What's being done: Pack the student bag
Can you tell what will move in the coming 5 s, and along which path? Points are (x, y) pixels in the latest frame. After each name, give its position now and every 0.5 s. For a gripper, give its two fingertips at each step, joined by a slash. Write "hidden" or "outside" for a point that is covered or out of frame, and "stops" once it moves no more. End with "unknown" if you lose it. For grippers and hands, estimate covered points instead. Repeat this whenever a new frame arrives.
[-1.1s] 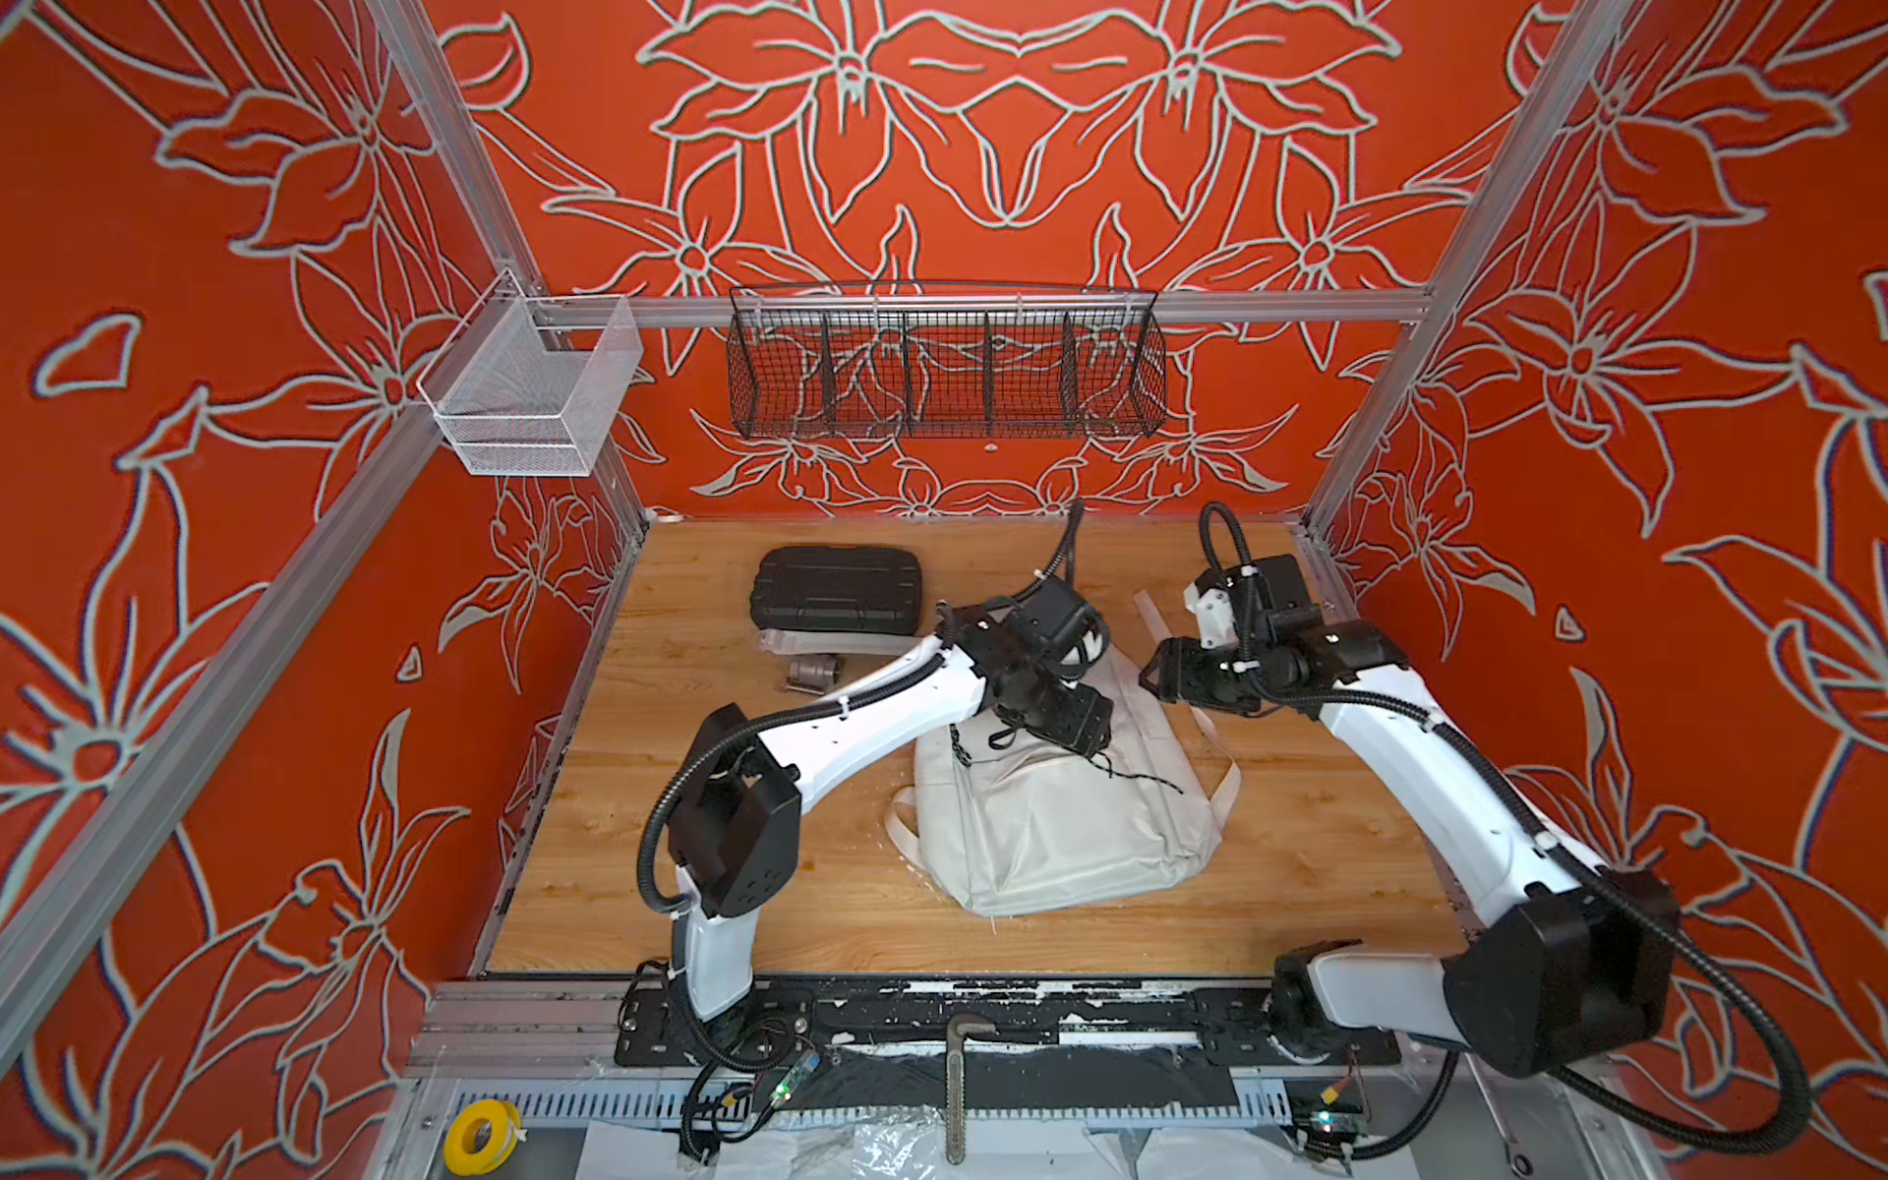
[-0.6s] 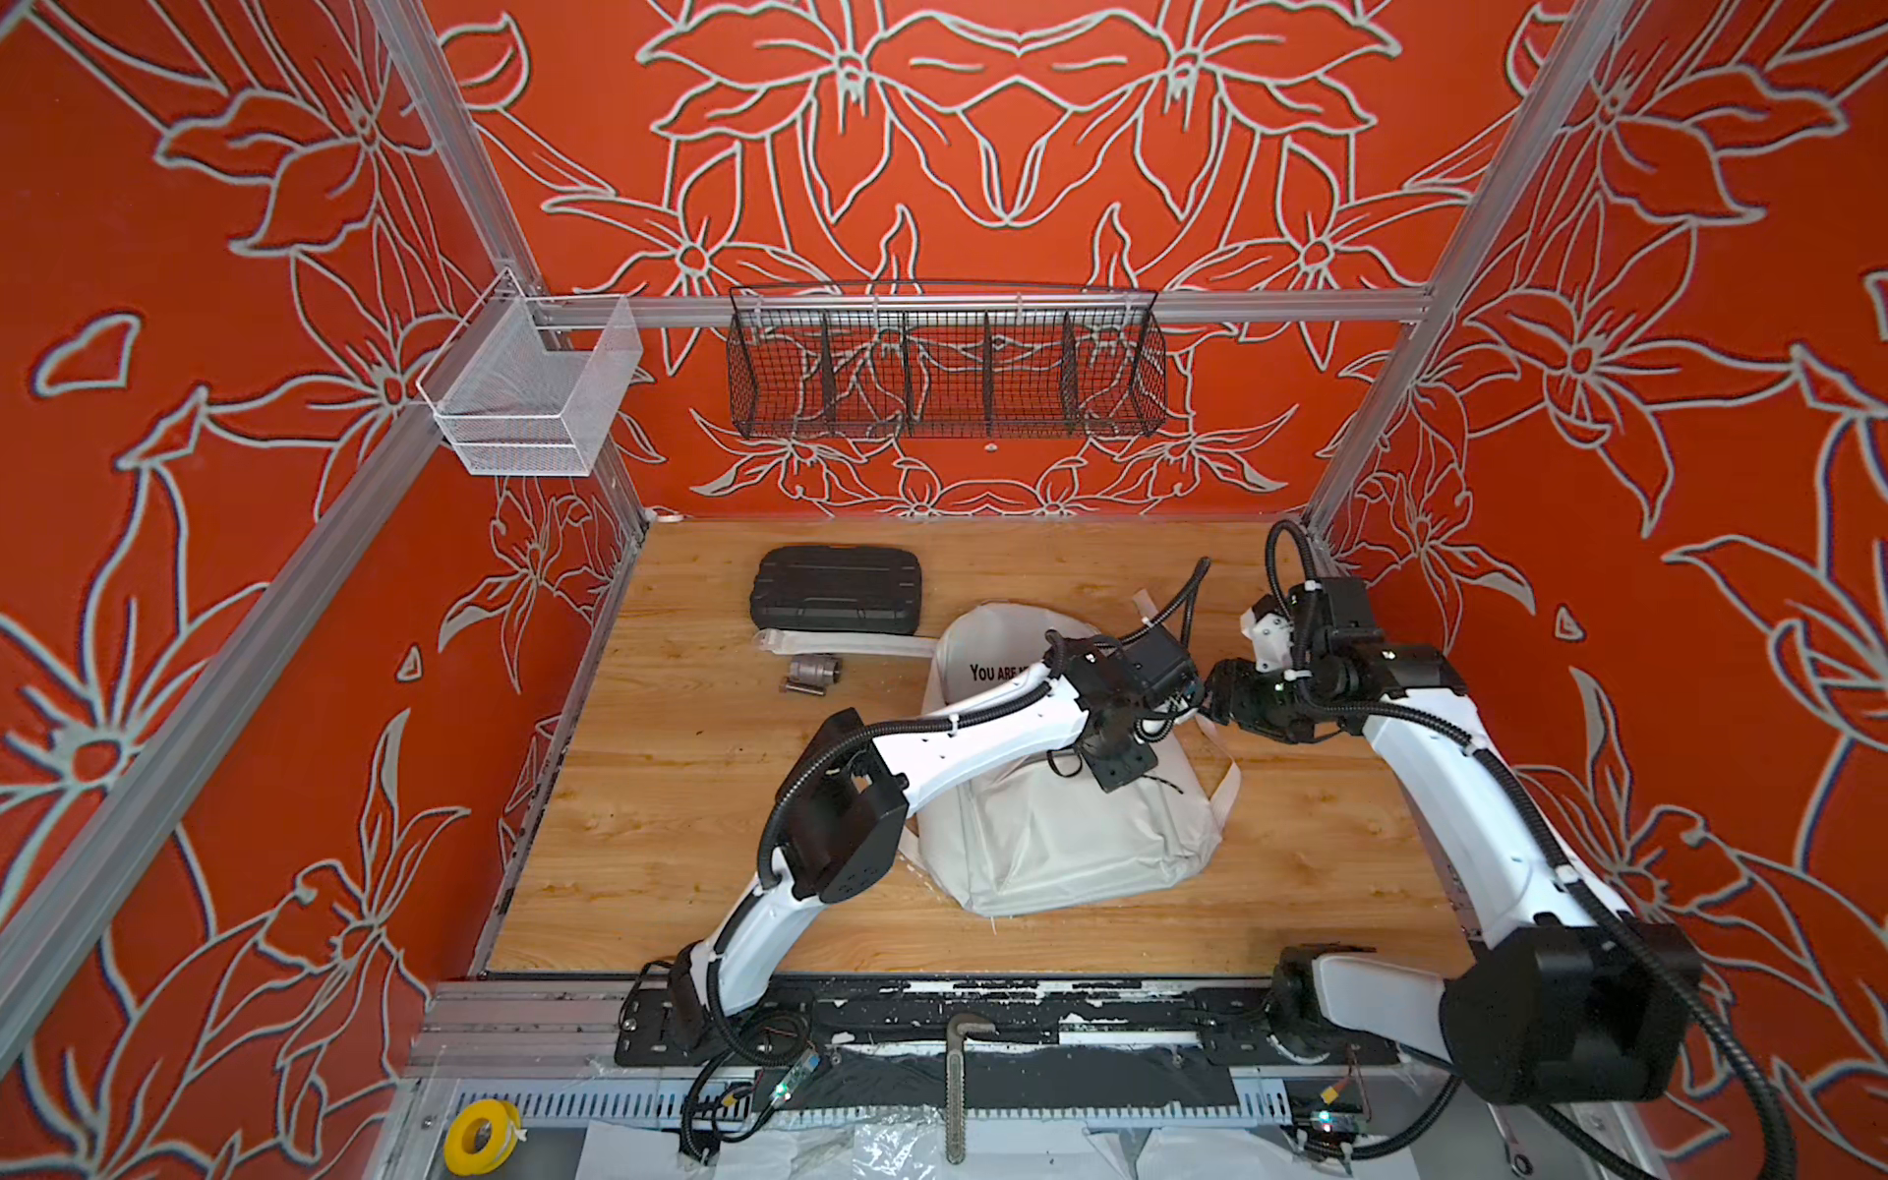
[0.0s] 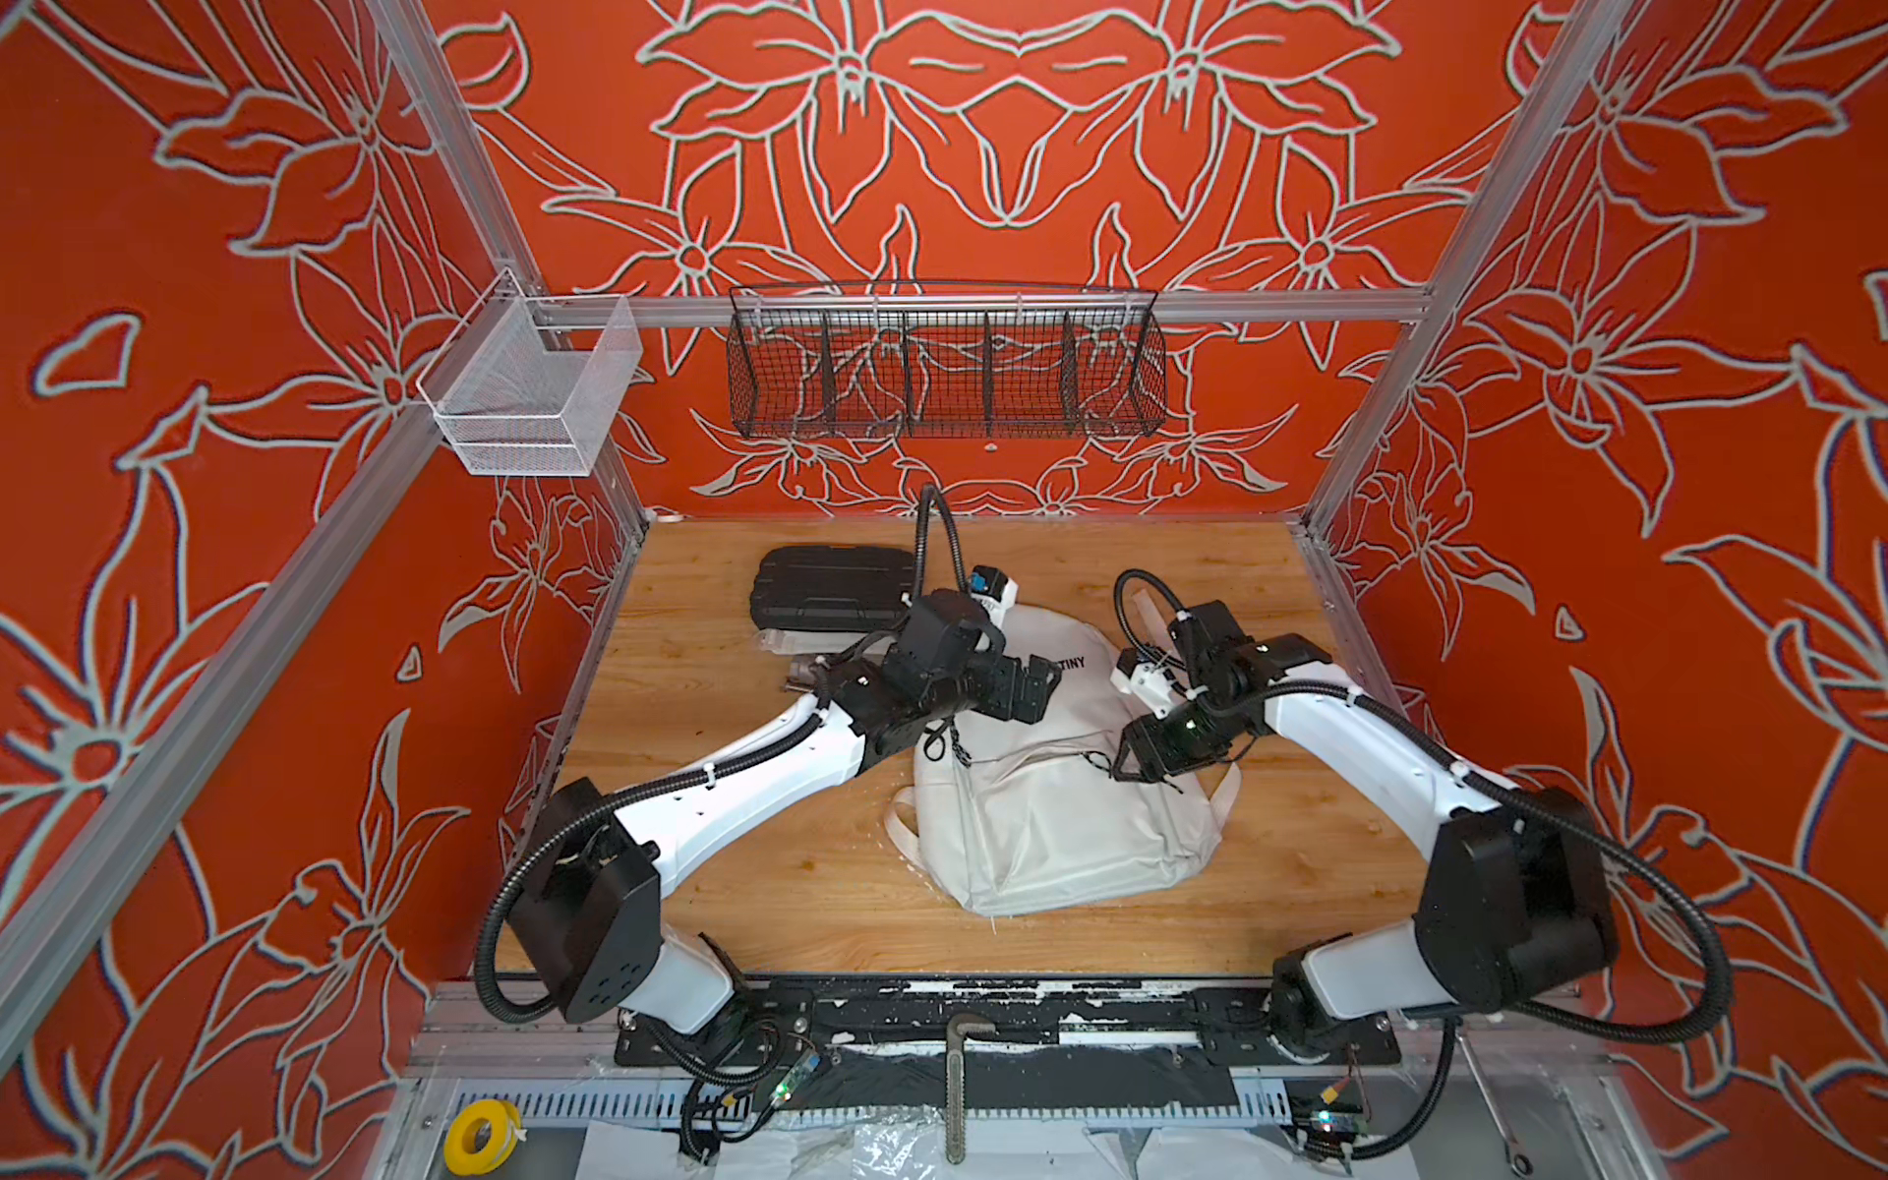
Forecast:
left gripper: (1050, 708)/(1062, 673) (1045, 702)/(1056, 671) (1031, 712)/(1046, 682) (1017, 759)/(1044, 723) (1030, 773)/(1062, 728) (1030, 773)/(1063, 726) (1045, 778)/(1075, 737) (1069, 784)/(1086, 760) (1072, 779)/(1083, 764) stops
right gripper: (1118, 764)/(1133, 779) (1111, 766)/(1127, 781) (1105, 765)/(1122, 778) (1102, 769)/(1114, 778) (1105, 786)/(1117, 795) (1115, 787)/(1127, 799) (1108, 782)/(1120, 791) (1092, 774)/(1101, 786) (1083, 769)/(1092, 779) (1097, 767)/(1107, 779) (1099, 778)/(1116, 792)

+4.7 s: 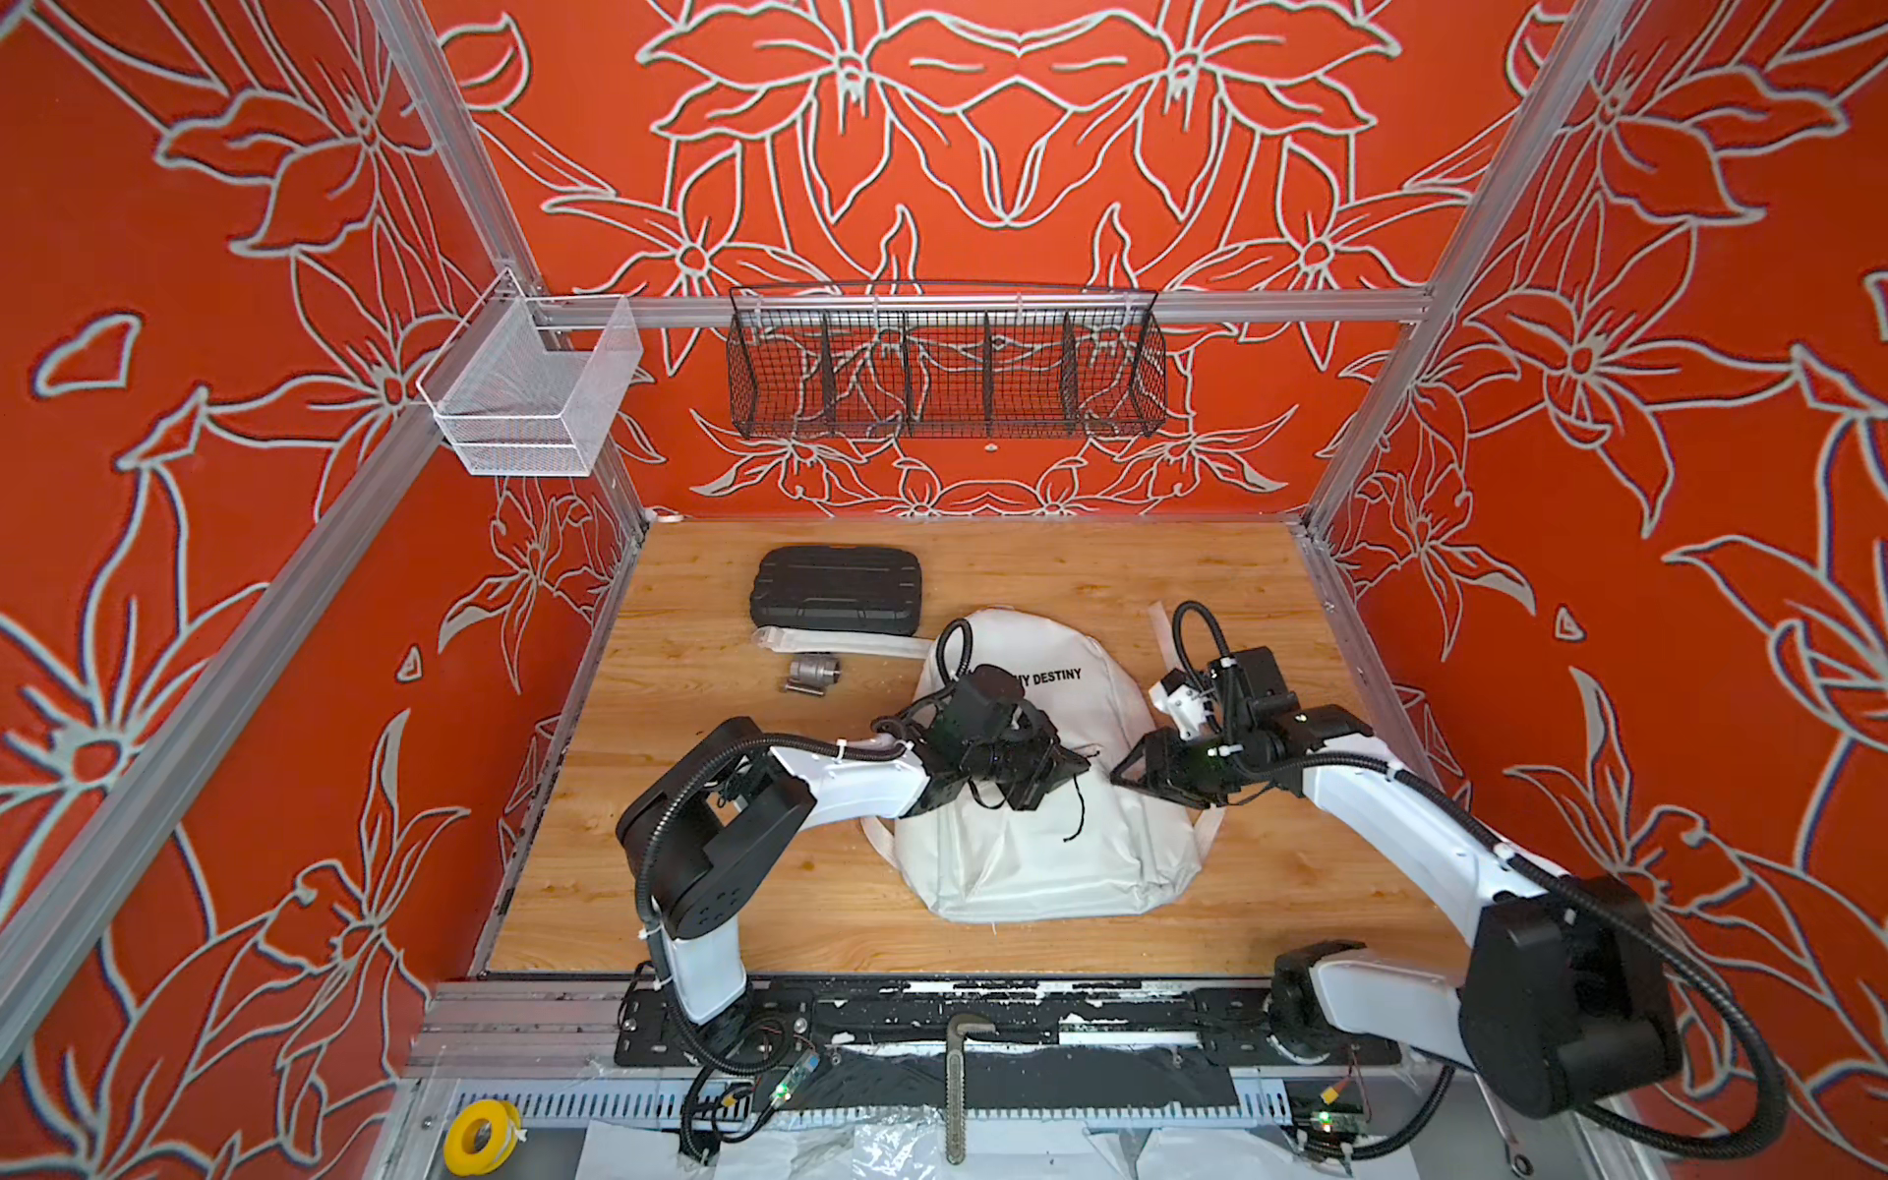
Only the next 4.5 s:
white backpack: (1038, 770) (1038, 770) (1030, 764) (1036, 769) (1043, 774) (1050, 779) (1072, 749) (1086, 732) stops
left gripper: (1077, 770)/(1083, 761) (1080, 770)/(1086, 761) (1080, 767)/(1086, 758) (1043, 778)/(1049, 769) (1007, 789)/(1013, 780) (971, 799)/(976, 791) (995, 750)/(1010, 733) (963, 709)/(978, 683) (836, 722)/(851, 699) (749, 764)/(779, 761)
right gripper: (1109, 773)/(1121, 785) (1091, 782)/(1112, 796) (1089, 773)/(1100, 782) (1101, 767)/(1111, 776) (1114, 761)/(1122, 770) (1127, 755)/(1133, 764) (1166, 735)/(1179, 755) (1215, 700)/(1222, 729) (1244, 693)/(1237, 724) (1230, 732)/(1224, 761)

